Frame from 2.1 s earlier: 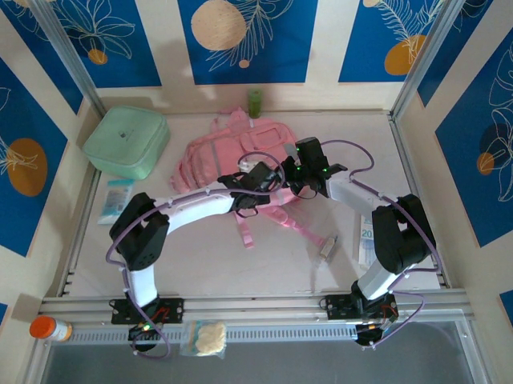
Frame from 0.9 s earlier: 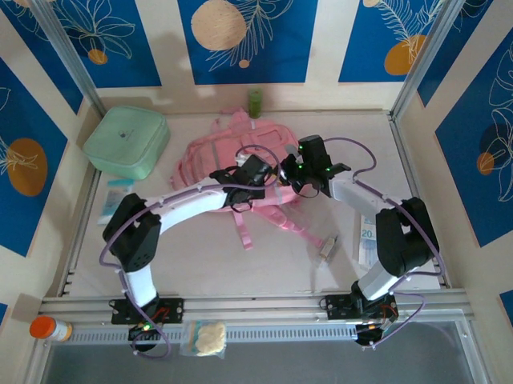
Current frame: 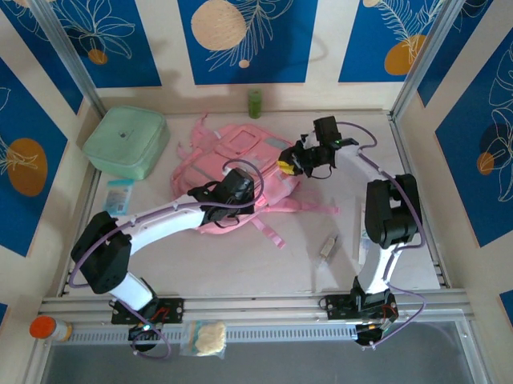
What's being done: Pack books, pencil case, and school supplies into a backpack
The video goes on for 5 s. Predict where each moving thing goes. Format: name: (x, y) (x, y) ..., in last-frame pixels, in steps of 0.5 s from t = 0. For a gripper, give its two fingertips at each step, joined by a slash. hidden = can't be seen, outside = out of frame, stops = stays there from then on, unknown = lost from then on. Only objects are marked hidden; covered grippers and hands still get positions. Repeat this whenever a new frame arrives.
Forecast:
pink backpack: (234, 176) (232, 176) (232, 178) (237, 182) (238, 182) (240, 183) (242, 183) (235, 185) (236, 184) stops
left gripper: (252, 200)/(252, 203) (252, 201)/(252, 204) (247, 205)/(247, 208) (234, 214)/(234, 217) (237, 212)/(237, 216) (234, 214)/(234, 217) (231, 216)/(231, 219) (233, 217)/(232, 220) (223, 215)/(223, 218) (227, 210)/(223, 225) (246, 214)/(240, 230)
right gripper: (277, 162)/(278, 165) (264, 179)/(267, 185) (261, 183)/(267, 191) (275, 166)/(285, 177) (256, 194)/(266, 207) (267, 183)/(276, 193) (279, 171)/(286, 179) (272, 177)/(276, 182) (275, 174)/(279, 179) (297, 170)/(313, 187) (356, 190)/(376, 221)

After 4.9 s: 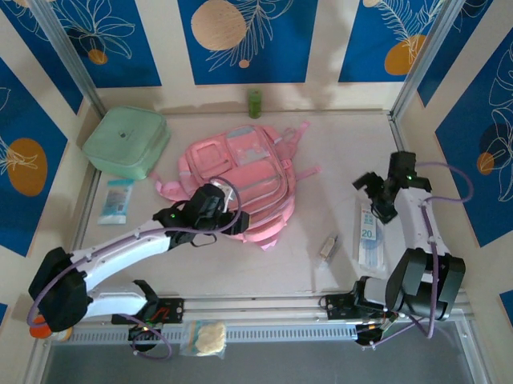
clear pencil case labelled 20: (371, 236) (371, 236) (353, 228) (338, 221) (335, 223) (331, 221) (327, 219) (324, 216) (326, 210) (327, 203) (316, 201)
small clear stationery packet: (327, 250) (327, 250) (321, 250) (316, 250) (313, 250) (309, 249) (306, 249) (302, 249) (298, 247) (294, 246) (294, 246)
left gripper: (243, 214)/(237, 230) (259, 214)/(254, 230) (284, 204)/(279, 219) (308, 197)/(304, 210) (321, 201)/(318, 212) (320, 202)/(317, 213) (318, 203)/(315, 213) (314, 202)/(311, 213) (301, 196)/(296, 208) (289, 190)/(281, 204) (261, 205)/(248, 211)
right gripper: (355, 186)/(376, 218) (361, 205)/(379, 235) (351, 196)/(369, 227) (339, 191)/(357, 221) (333, 205)/(349, 232) (331, 208)/(342, 227) (328, 211)/(336, 222) (327, 213)/(331, 217) (332, 207)/(335, 211) (337, 202)/(339, 205) (325, 202)/(327, 205)

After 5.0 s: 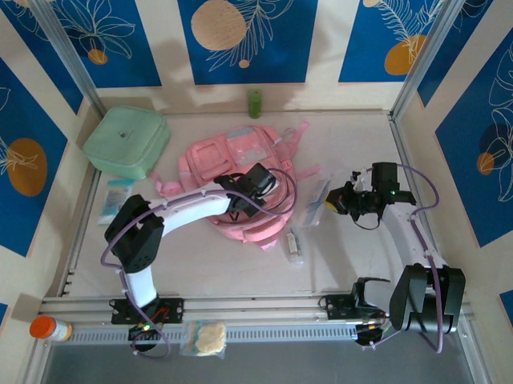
clear pencil case labelled 20: (316, 201) (318, 200) (303, 192) hidden hidden hidden hidden hidden hidden hidden hidden
left gripper: (261, 205)/(248, 211) (257, 207)/(254, 210) (259, 179)/(257, 181) (263, 170)/(261, 172) (262, 165)/(260, 167) (262, 164)/(260, 166) (262, 165)/(260, 168) (252, 172)/(251, 178) (240, 181)/(241, 191) (228, 189)/(231, 203) (222, 196)/(226, 209)
right gripper: (325, 202)/(327, 205) (327, 201)/(329, 204) (313, 192)/(315, 195) (281, 181)/(283, 185) (268, 182)/(271, 185) (263, 182)/(267, 191) (266, 180)/(274, 195) (269, 187)/(276, 202) (269, 196)/(274, 212) (270, 206)/(272, 221) (255, 214)/(257, 228)

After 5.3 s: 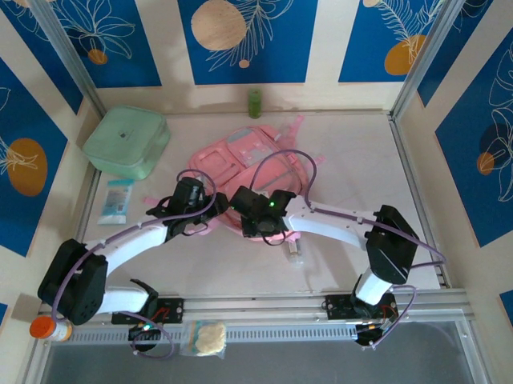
left gripper: (220, 198)/(224, 212) (219, 203)/(222, 211) (224, 205)/(226, 209) (228, 205)/(230, 208) (227, 204)/(228, 207) (226, 203)/(228, 206) (227, 202)/(228, 205) (227, 201)/(229, 204) (228, 201)/(229, 204) (224, 201)/(225, 204) (215, 194)/(216, 198)
right gripper: (244, 218)/(248, 230) (236, 214)/(239, 226) (238, 214)/(240, 223) (238, 212)/(240, 218) (236, 211)/(238, 218) (235, 211)/(236, 218) (239, 212)/(241, 218) (243, 212)/(245, 218) (246, 213)/(247, 217) (261, 211)/(262, 214) (270, 210)/(271, 213)

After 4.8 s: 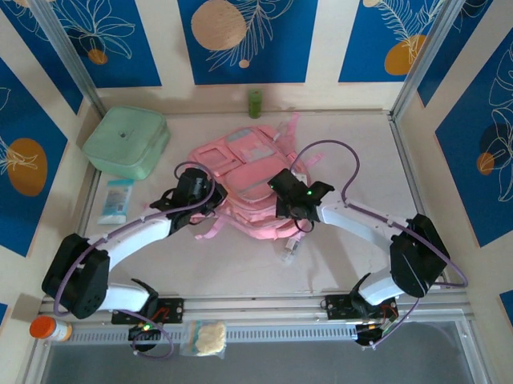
pink backpack: (250, 181) (251, 185) (250, 187) (250, 187) (250, 187) (250, 187) (249, 186) (245, 183) (244, 182) (238, 179) (236, 177)
left gripper: (219, 202)/(220, 205) (207, 178)/(208, 185) (211, 193)/(214, 205) (222, 205)/(223, 219) (225, 211)/(225, 224) (228, 216)/(228, 224) (226, 218)/(226, 222) (215, 214)/(216, 218) (206, 211)/(207, 215) (200, 205)/(201, 208) (196, 196)/(197, 201)
right gripper: (278, 208)/(279, 211) (253, 214)/(254, 217) (248, 215)/(249, 218) (248, 215)/(248, 218) (248, 216)/(248, 219) (247, 217)/(248, 221) (253, 215)/(253, 218) (267, 207)/(268, 210) (276, 195)/(277, 198) (275, 184)/(276, 187) (275, 180)/(276, 183)

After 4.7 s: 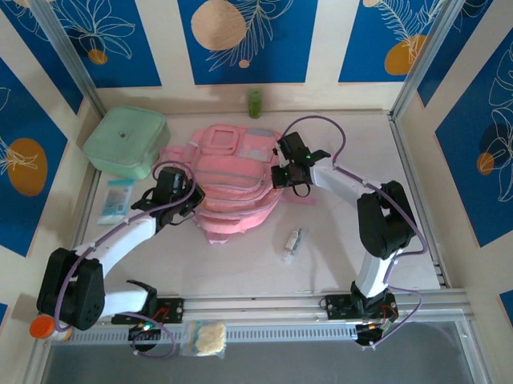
pink backpack: (236, 178) (237, 176) (238, 175) (238, 175) (238, 175) (238, 175) (238, 175) (237, 175) (241, 174) (251, 171) (247, 172)
left gripper: (198, 202)/(199, 206) (195, 192)/(197, 198) (195, 185)/(197, 193) (205, 190)/(209, 201) (212, 202)/(214, 212) (211, 203)/(213, 212) (211, 204)/(212, 213) (226, 202)/(228, 212) (229, 199)/(230, 206) (228, 190)/(230, 194) (224, 178)/(227, 190)
right gripper: (274, 179)/(275, 182) (275, 180)/(276, 184) (276, 180)/(277, 185) (272, 177)/(275, 186) (271, 184)/(273, 192) (270, 177)/(274, 186) (269, 170)/(274, 179) (258, 171)/(267, 177) (260, 176)/(264, 179) (262, 176)/(265, 178) (259, 178)/(262, 182)

